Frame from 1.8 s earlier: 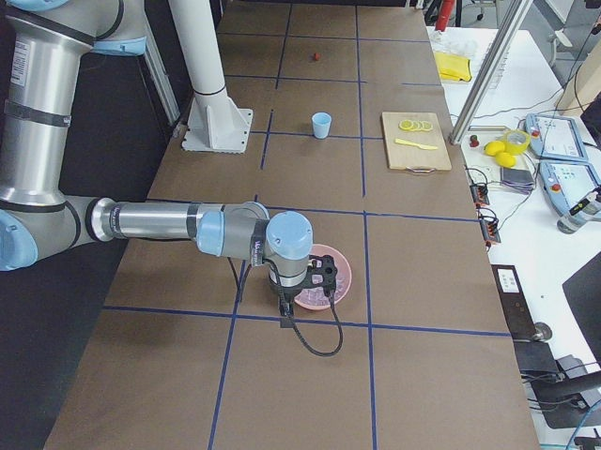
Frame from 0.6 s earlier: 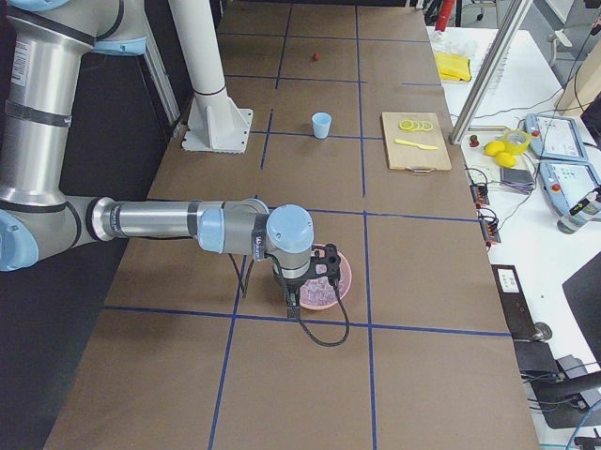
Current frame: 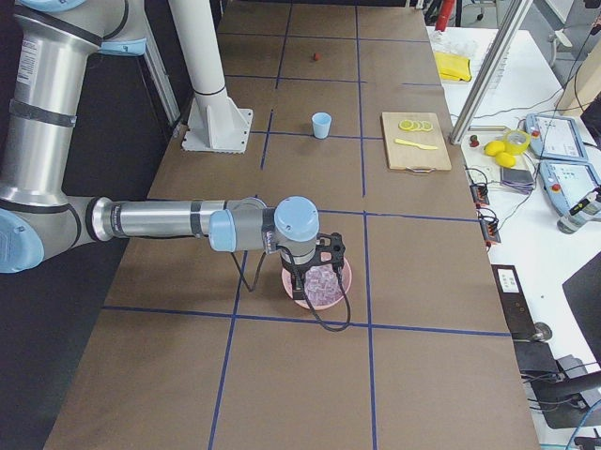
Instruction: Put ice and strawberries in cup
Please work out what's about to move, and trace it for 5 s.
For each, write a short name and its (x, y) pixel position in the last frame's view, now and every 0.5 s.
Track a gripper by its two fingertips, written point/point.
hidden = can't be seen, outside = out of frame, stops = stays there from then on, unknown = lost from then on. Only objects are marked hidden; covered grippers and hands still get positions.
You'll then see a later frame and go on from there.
clear ice cube: hidden hidden hidden (315, 269) (315, 269) (315, 269) (315, 269) (315, 269) (315, 269) (315, 258) (315, 241)
left gripper: (299, 299)/(300, 295) (297, 289)/(302, 284) (295, 278)/(304, 272) (294, 274)/(306, 267) (295, 276)/(307, 269) (298, 277)/(310, 269) (302, 275)/(312, 268) (305, 272)/(314, 268) (308, 270)/(316, 267) (309, 259)/(316, 256) (308, 243)/(316, 239)

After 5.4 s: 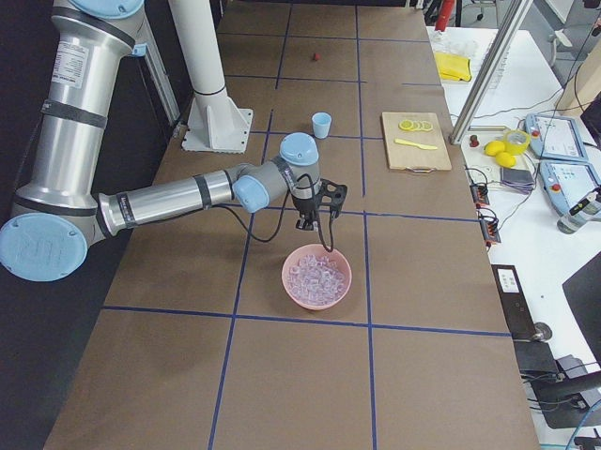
clear ice cube: (315, 226) (314, 177) hidden hidden hidden hidden hidden hidden hidden hidden hidden
left gripper: (308, 229)/(316, 225) (307, 180)/(315, 175) (309, 136)/(316, 132) (311, 121)/(318, 118) (313, 115)/(320, 113) (313, 115)/(321, 112) (317, 135)/(324, 130) (318, 179)/(324, 172) (317, 235)/(320, 226) (315, 286)/(316, 277) (314, 290)/(315, 280)

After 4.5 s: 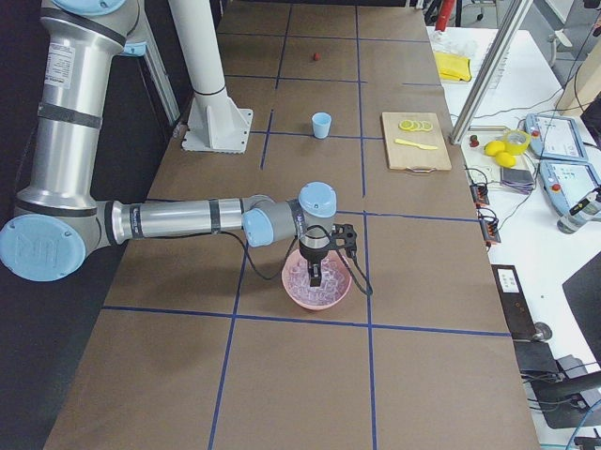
clear ice cube: (317, 292) (317, 292) (317, 292) (317, 292) (317, 292) (316, 281) (312, 263) (309, 245) hidden hidden hidden
left gripper: (316, 286)/(316, 277) (314, 289)/(315, 280) (314, 292)/(315, 283) (318, 293)/(318, 284) (318, 295)/(318, 287) (315, 285)/(316, 279) (312, 266)/(313, 260) (308, 246)/(310, 240) (311, 195)/(314, 190) (313, 143)/(318, 140) (315, 119)/(321, 116)

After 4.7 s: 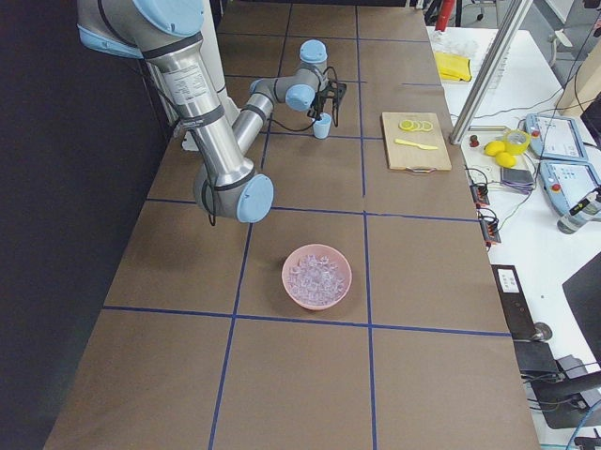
left gripper: (315, 119)/(320, 116) (315, 119)/(321, 115) (315, 118)/(322, 114) (315, 126)/(322, 121) (314, 163)/(319, 158) (319, 203)/(321, 196) (326, 243)/(324, 236) (329, 267)/(326, 259) (329, 278)/(326, 269) (330, 288)/(327, 279) (329, 285)/(327, 277)

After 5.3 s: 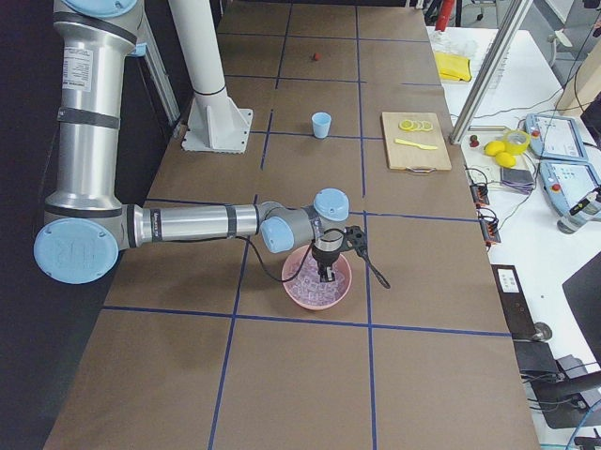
clear ice cube: (331, 280) (330, 230) (330, 179) hidden hidden hidden hidden hidden hidden hidden hidden
left gripper: (329, 282)/(328, 276) (327, 233)/(329, 227) (325, 183)/(329, 178) (323, 155)/(328, 151) (320, 134)/(325, 130) (317, 117)/(323, 114) (314, 118)/(322, 113) (311, 138)/(318, 133) (310, 147)/(316, 143) (309, 154)/(315, 149) (308, 160)/(314, 155)
right gripper: outside outside outside outside outside outside outside (316, 40)/(316, 37) (315, 46)/(315, 42) (315, 53)/(315, 50) (315, 61)/(315, 57)

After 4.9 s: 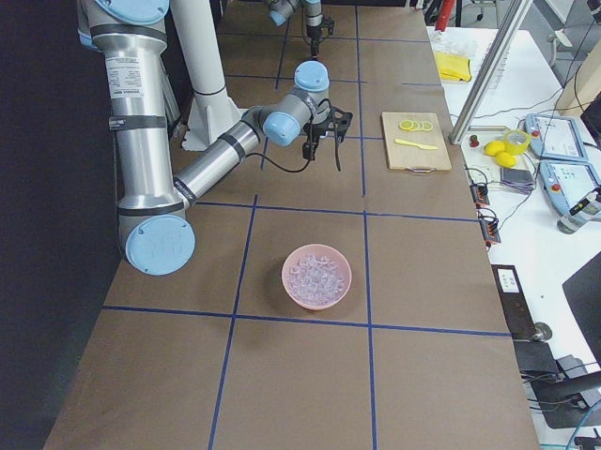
left gripper: (308, 158)/(314, 154) (308, 165)/(314, 160) (309, 171)/(314, 166) (309, 177)/(314, 171) (307, 181)/(313, 175) (306, 184)/(312, 179) (306, 187)/(312, 181) (305, 190)/(312, 185) (310, 239)/(313, 234) (312, 273)/(314, 268) (312, 296)/(313, 291)
right gripper: (315, 59)/(315, 55) (315, 65)/(315, 62) (315, 72)/(315, 69) (316, 81)/(316, 78) (318, 98)/(318, 95) (319, 104)/(319, 101) (321, 101)/(319, 97) (322, 96)/(320, 92) (315, 51)/(313, 48) outside outside

